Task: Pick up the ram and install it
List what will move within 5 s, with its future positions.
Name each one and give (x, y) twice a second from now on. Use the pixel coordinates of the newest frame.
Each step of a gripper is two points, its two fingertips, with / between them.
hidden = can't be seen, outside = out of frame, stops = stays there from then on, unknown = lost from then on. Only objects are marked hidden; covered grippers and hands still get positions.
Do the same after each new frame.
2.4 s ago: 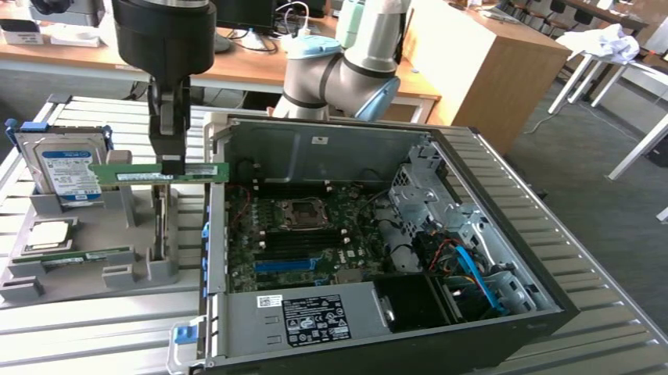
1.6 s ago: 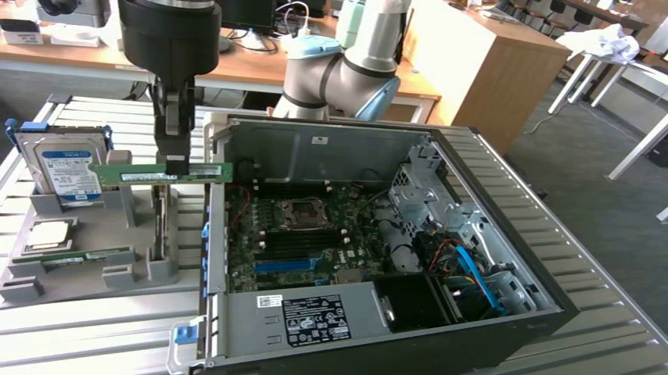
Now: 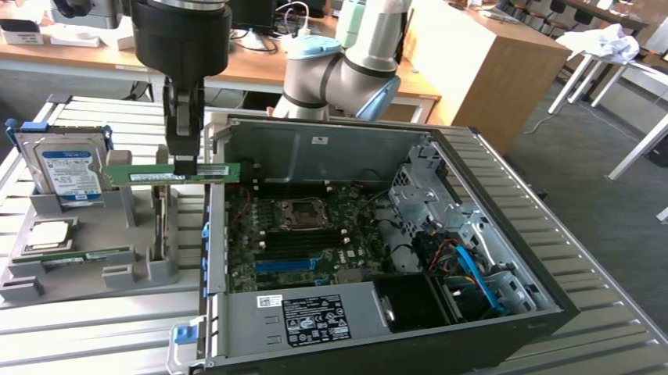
green RAM stick: (172, 173) (175, 173) (179, 174) (182, 174) (185, 174) (189, 174) (192, 174) (195, 174) (198, 174) (200, 174) (203, 174)
gripper: (186, 171)/(186, 172) (188, 171)/(188, 172) (190, 171)/(190, 173) (193, 171)/(193, 173) (197, 171)/(197, 173) (200, 171)/(200, 173) (203, 171)/(203, 173) (205, 171)/(205, 173) (208, 172)/(208, 173) stops

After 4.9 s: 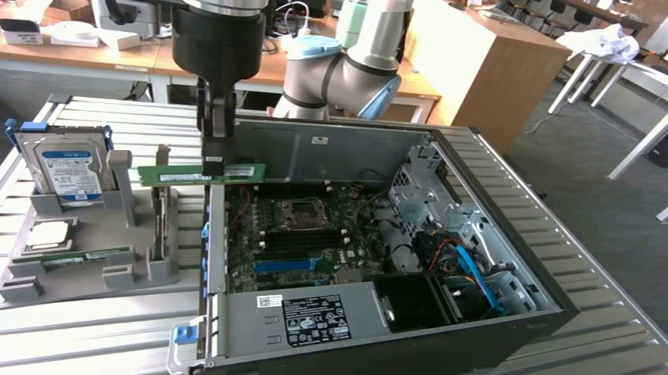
green RAM stick: (202, 174) (205, 174) (207, 174) (210, 175) (212, 175) (215, 175) (217, 175) (220, 175) (222, 175) stops
gripper: (212, 172)/(213, 173) (215, 172)/(215, 173) (218, 172)/(218, 173) (220, 172)/(221, 173) (223, 172)/(223, 173) (226, 172)/(226, 173) (228, 172)/(228, 173) (230, 172)/(231, 174) (233, 172)/(233, 174) stops

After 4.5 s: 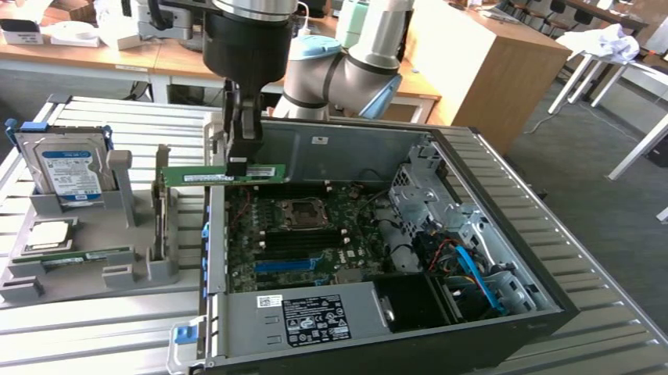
green RAM stick: (224, 175) (227, 175) (230, 175) (232, 175) (234, 175) (237, 175) (239, 175) (242, 175) (244, 175) stops
gripper: (235, 172)/(235, 174) (237, 172)/(237, 174) (239, 172)/(239, 174) (242, 172)/(242, 174) (244, 172)/(244, 174) (247, 172)/(247, 174) (249, 173)/(249, 174) (252, 173)/(252, 174) (254, 173)/(254, 174) stops

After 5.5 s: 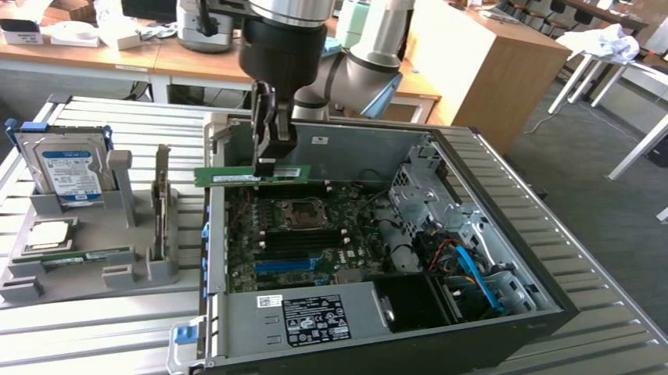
green RAM stick: (252, 176) (254, 176) (257, 176) (260, 176) (263, 176) (266, 176) (268, 176) (270, 176) (273, 176) stops
gripper: (262, 173)/(262, 174) (264, 173)/(265, 174) (267, 173)/(267, 174) (269, 173)/(270, 174) (272, 173)/(272, 175) (275, 173)/(275, 175) (278, 173)/(278, 175) (280, 173)/(281, 175) (282, 173)/(283, 175) stops

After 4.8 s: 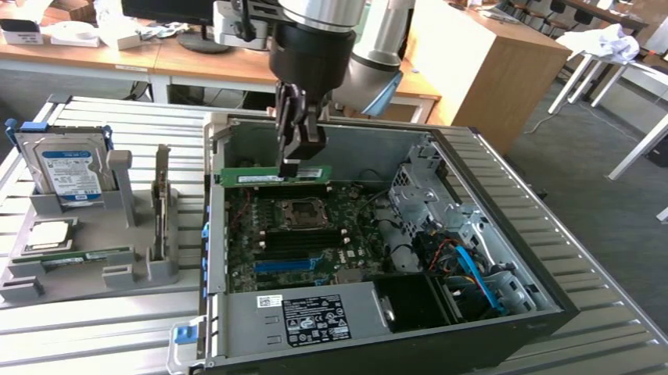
green RAM stick: (276, 176) (278, 176) (281, 176) (283, 176) (285, 177) (288, 177) (290, 177) (292, 177) (294, 177) stops
gripper: (285, 173)/(286, 175) (287, 174)/(288, 175) (290, 174)/(290, 175) (293, 174)/(293, 175) (295, 174)/(296, 175) (298, 174)/(298, 175) (299, 174)/(300, 175) (301, 174)/(301, 175) (303, 174)/(303, 175) stops

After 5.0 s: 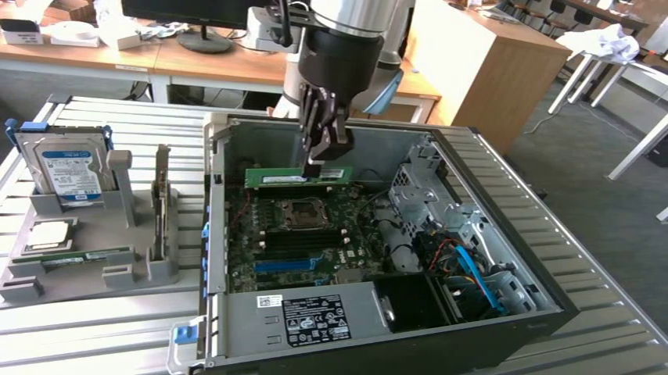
green RAM stick: (299, 177) (302, 177) (305, 177) (308, 177) (312, 177) (316, 177) (320, 177) (324, 177) (327, 177) (330, 177) (333, 178)
gripper: (308, 174)/(309, 175) (311, 174)/(312, 175) (315, 174)/(316, 175) (319, 174)/(319, 176) (322, 174)/(322, 176) (327, 174)/(327, 176) (331, 175)/(332, 176) (334, 175)/(335, 176) (337, 175)/(338, 176) (340, 175)/(341, 176) (343, 175)/(344, 176)

